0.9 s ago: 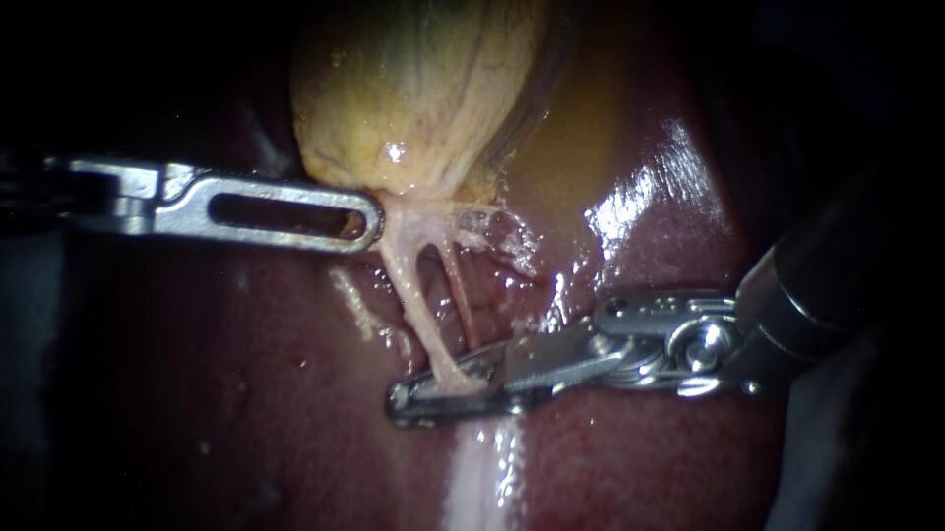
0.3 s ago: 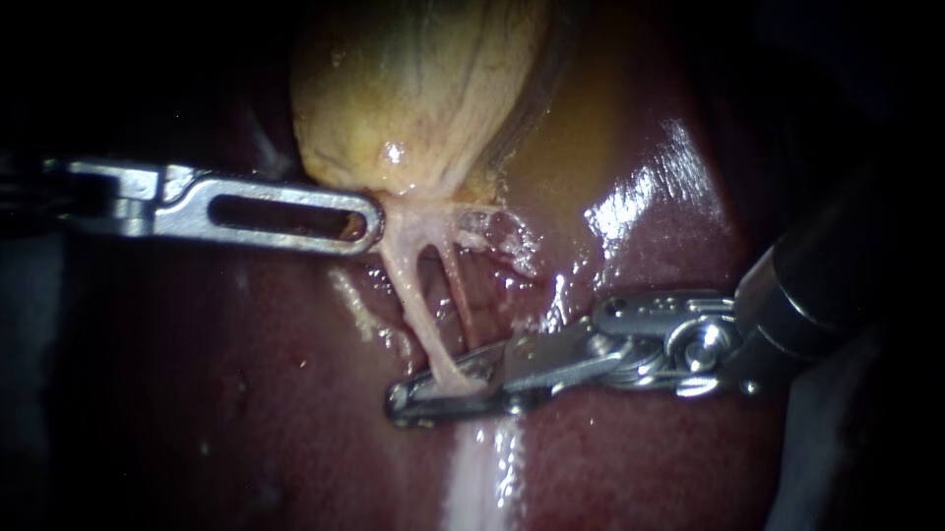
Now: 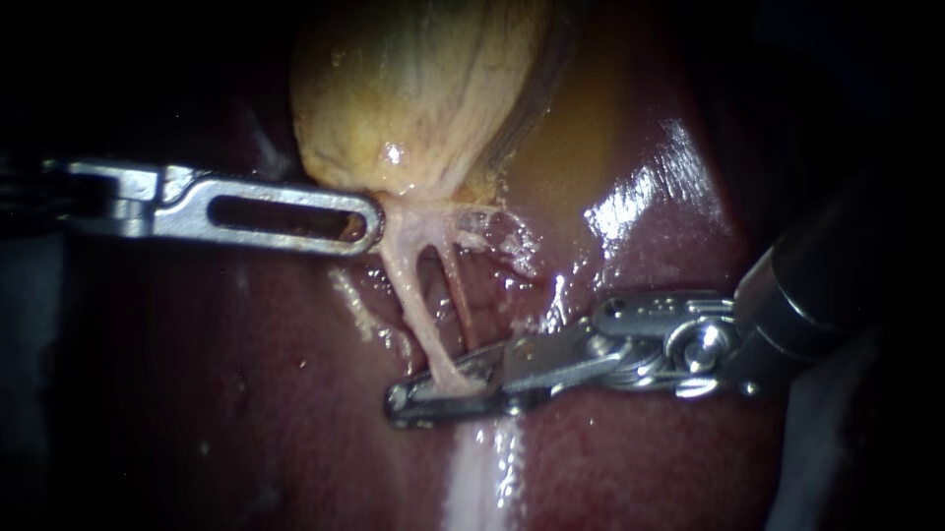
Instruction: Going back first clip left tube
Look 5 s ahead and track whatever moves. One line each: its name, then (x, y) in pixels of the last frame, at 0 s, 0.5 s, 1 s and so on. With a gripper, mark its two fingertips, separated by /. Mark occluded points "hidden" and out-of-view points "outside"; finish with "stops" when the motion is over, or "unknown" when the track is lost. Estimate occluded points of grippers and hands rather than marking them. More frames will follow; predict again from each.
white surgical clip: (440, 391) (440, 391) (439, 394) (445, 394) (452, 394) (455, 394) (452, 394) (431, 397) (423, 397) (421, 397) (429, 397)
left gripper: (381, 223)/(376, 230) (381, 224)/(376, 232) (381, 226)/(376, 233) (380, 227)/(375, 234) (379, 228)/(374, 235) (378, 229)/(373, 236) (377, 230)/(372, 237) (375, 232)/(371, 240) (376, 234)/(372, 242) (378, 236)/(373, 243) (409, 255)/(405, 262)
right gripper: (390, 395)/(391, 417) (388, 397)/(391, 420) (403, 355)/(394, 431) (413, 355)/(409, 434) (422, 354)/(424, 436) (434, 350)/(437, 435) (448, 340)/(448, 428) (469, 309)/(475, 399) (511, 276)/(517, 372) (556, 258)/(563, 361) (569, 256)/(577, 361)

